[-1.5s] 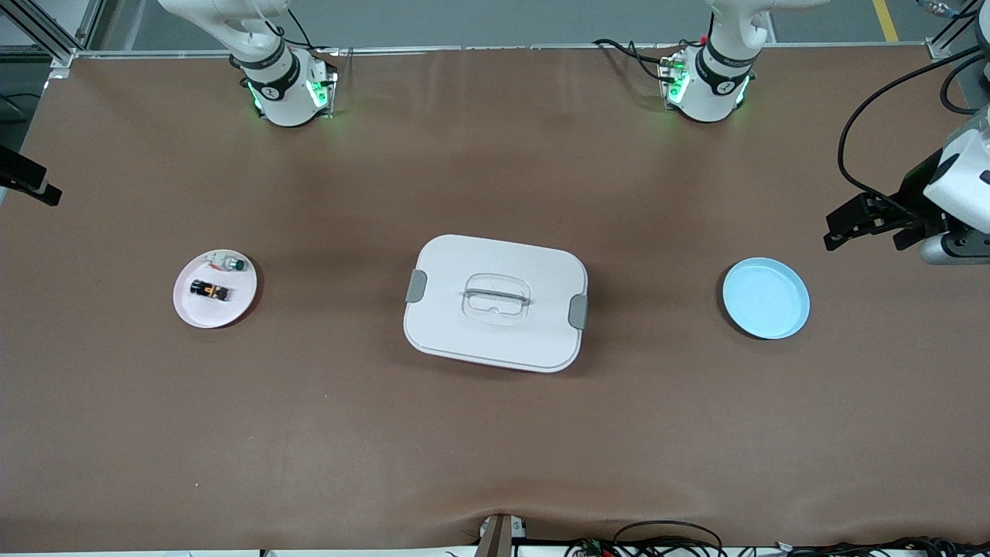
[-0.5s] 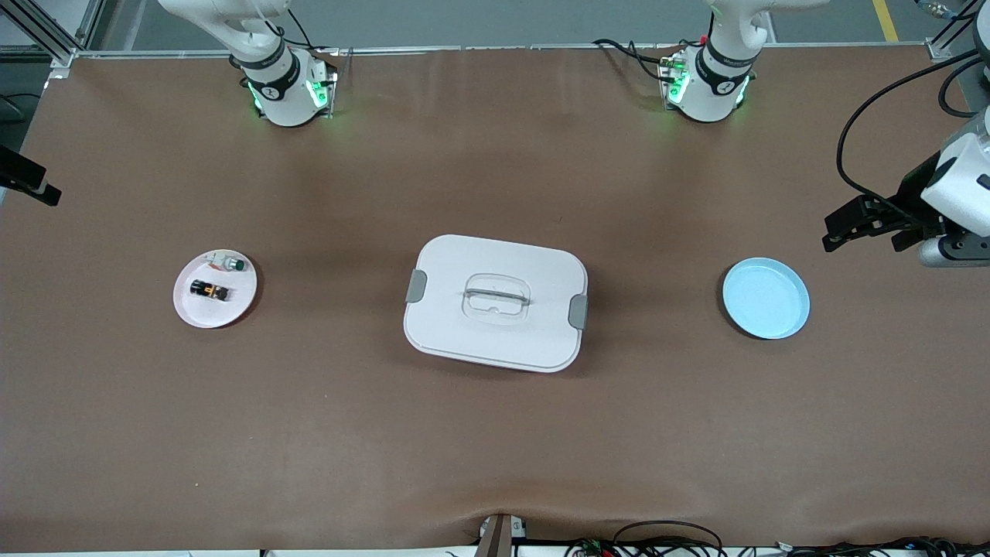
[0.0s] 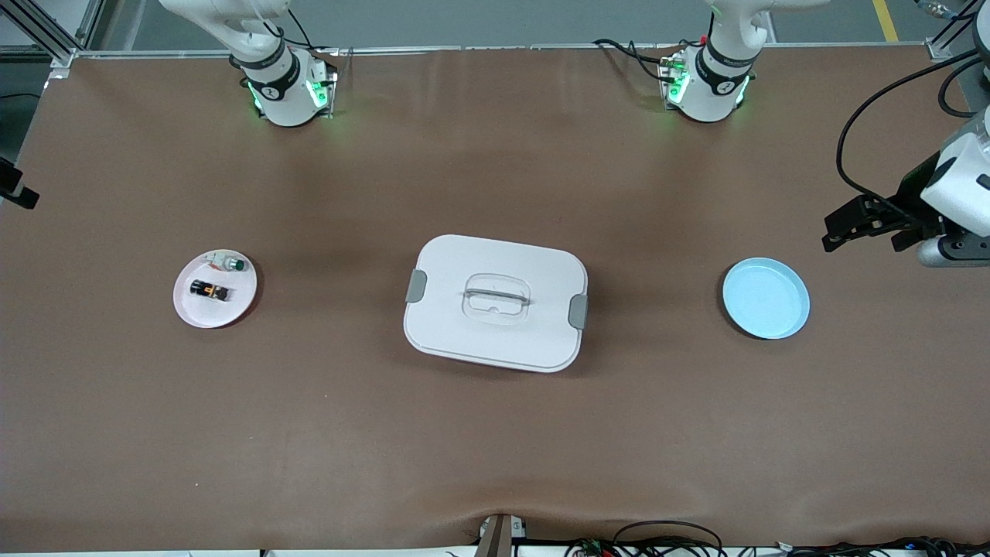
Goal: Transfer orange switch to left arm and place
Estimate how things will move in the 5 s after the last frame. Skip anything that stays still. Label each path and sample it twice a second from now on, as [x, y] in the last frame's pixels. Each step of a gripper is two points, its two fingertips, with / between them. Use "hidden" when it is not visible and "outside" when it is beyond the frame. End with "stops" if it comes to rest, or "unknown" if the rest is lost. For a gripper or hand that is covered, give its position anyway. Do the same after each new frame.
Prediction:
robot's right gripper: outside/[34, 203] outside/[23, 204] [21, 239]/[77, 247] [69, 267]/[119, 275] [98, 279]/[141, 290] [124, 279]/[163, 291] [152, 283]/[190, 296] [165, 290]/[202, 303] [172, 289]/[207, 302] [176, 289]/[211, 301] [180, 288]/[215, 299]

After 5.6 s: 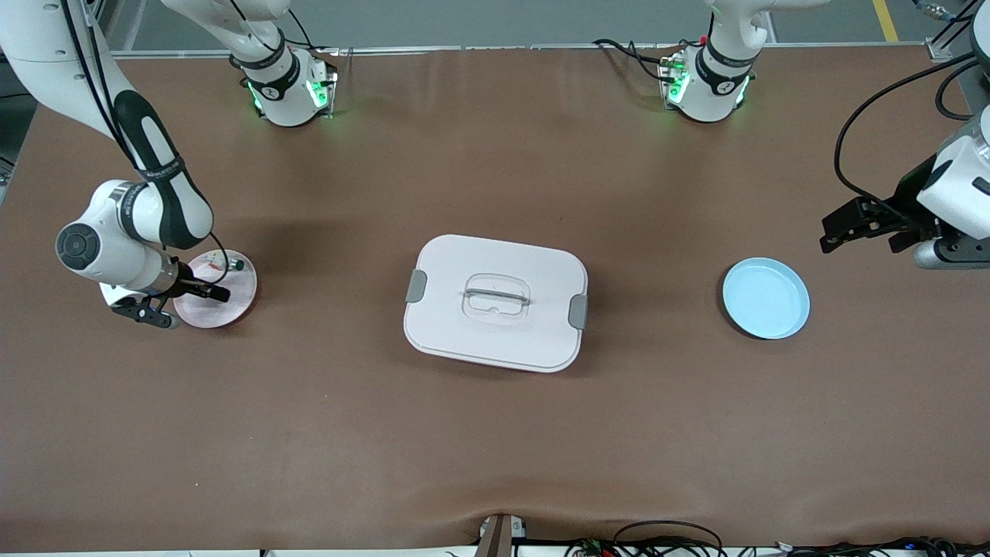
orange and black switch: [209, 289] [209, 289] [209, 289] [210, 289] [210, 292] [269, 292] [336, 292] [381, 286] [417, 277] [454, 267] [472, 263]
robot's left gripper: [825, 247]/[889, 247] [824, 247]/[888, 247] [825, 247]/[888, 247] [826, 247]/[889, 247] [823, 246]/[886, 246] [785, 215]/[838, 223] [732, 178]/[766, 192] [605, 173]/[640, 191] [535, 214]/[573, 228] [495, 246]/[534, 256] [476, 254]/[516, 263]
robot's right gripper: [188, 285]/[223, 296] [189, 285]/[224, 296] [196, 287]/[222, 295] [198, 283]/[224, 292] [194, 281]/[218, 295] [257, 289]/[278, 311] [330, 278]/[348, 308] [383, 266]/[397, 299] [419, 254]/[430, 291] [450, 241]/[457, 279] [480, 239]/[484, 278]

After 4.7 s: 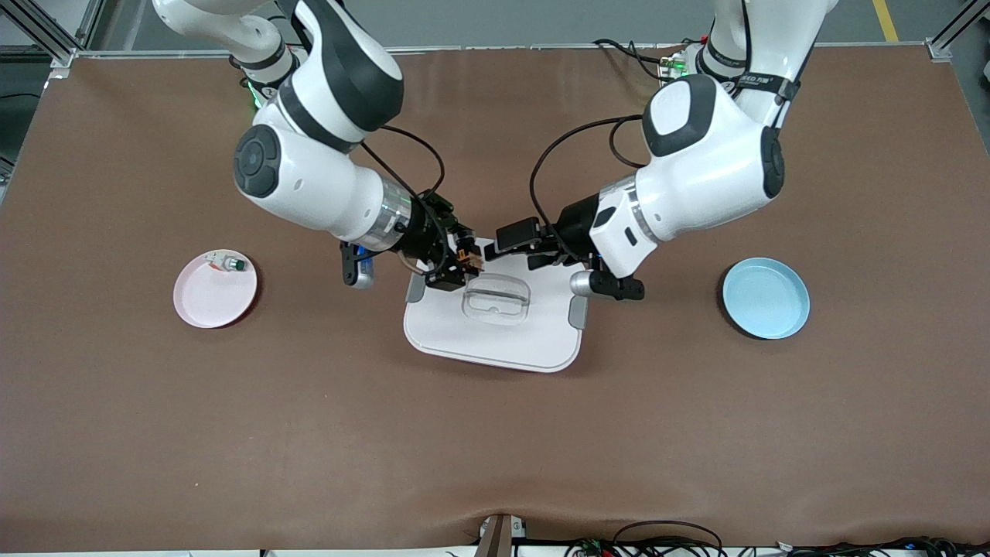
orange and black switch: [469, 261] [475, 264] [481, 267] [486, 269] [487, 269] [498, 272] [527, 271] [624, 248] [682, 240] [718, 240] [755, 241]
robot's left gripper: [486, 254]/[526, 262] [475, 256]/[515, 264] [470, 252]/[510, 261] [470, 255]/[492, 260] [472, 255]/[490, 260] [477, 260]/[496, 265] [508, 256]/[526, 261] [609, 227]/[632, 234] [669, 222]/[695, 228] [741, 224]/[767, 225] [754, 229]/[774, 216]
robot's right gripper: [468, 236]/[474, 274] [482, 241]/[485, 280] [484, 242]/[487, 282] [488, 243]/[491, 283] [489, 243]/[492, 283] [487, 235]/[490, 289] [472, 240]/[475, 295] [428, 237]/[436, 292] [355, 226]/[375, 277] [263, 221]/[290, 265] [187, 230]/[224, 262]

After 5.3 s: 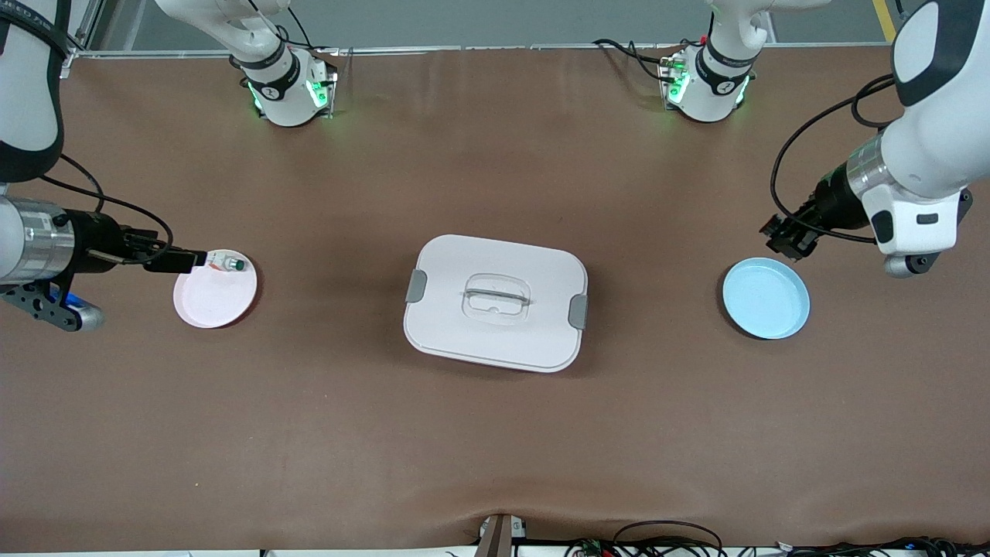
orange and black switch: [780, 241] [782, 249] [784, 257] [780, 265] [779, 270] [779, 278] [775, 285] [769, 289] stops
robot's left gripper: [773, 246]/[787, 227] [779, 265]/[787, 243] [788, 269]/[793, 248] [783, 281]/[785, 261] [783, 283]/[784, 264] [781, 289]/[782, 270] [779, 297]/[779, 279] [767, 296]/[768, 278] [763, 303]/[763, 286] stops
robot's right gripper: [157, 238]/[203, 257] [119, 246]/[171, 254] [88, 248]/[144, 252] [81, 241]/[137, 246] [77, 240]/[133, 245] [73, 239]/[128, 245] [70, 239]/[125, 245] [58, 237]/[114, 244] [24, 221]/[85, 227] [19, 216]/[80, 221] [13, 210]/[75, 216]

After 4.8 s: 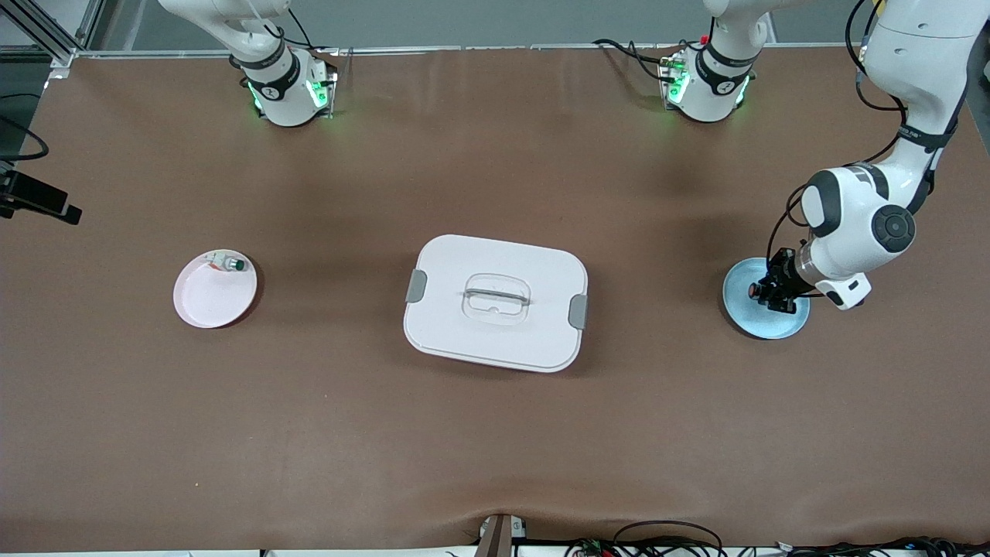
robot's left gripper: [763, 302]/[763, 285] [766, 309]/[765, 281] [779, 322]/[778, 283] [771, 320]/[783, 285] [753, 313]/[781, 290] [752, 311]/[790, 300] [773, 321]/[818, 314] [794, 314]/[845, 307] [809, 302]/[862, 294] [812, 288]/[869, 280] [822, 276]/[880, 267]
robot's right gripper: [16, 212]/[77, 217] [9, 203]/[72, 208] [5, 203]/[72, 209] [1, 206]/[69, 212] outside/[67, 212] outside/[64, 209] stops

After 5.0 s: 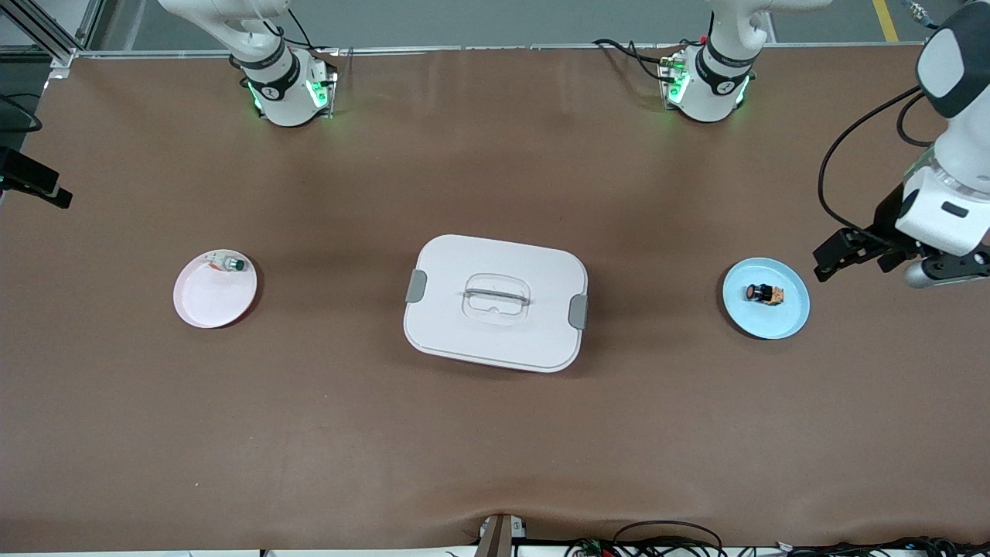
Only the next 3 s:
robot's left gripper: [822, 276]/[880, 267] [839, 242]/[901, 235] [837, 226]/[900, 220] [839, 219]/[902, 213] stops

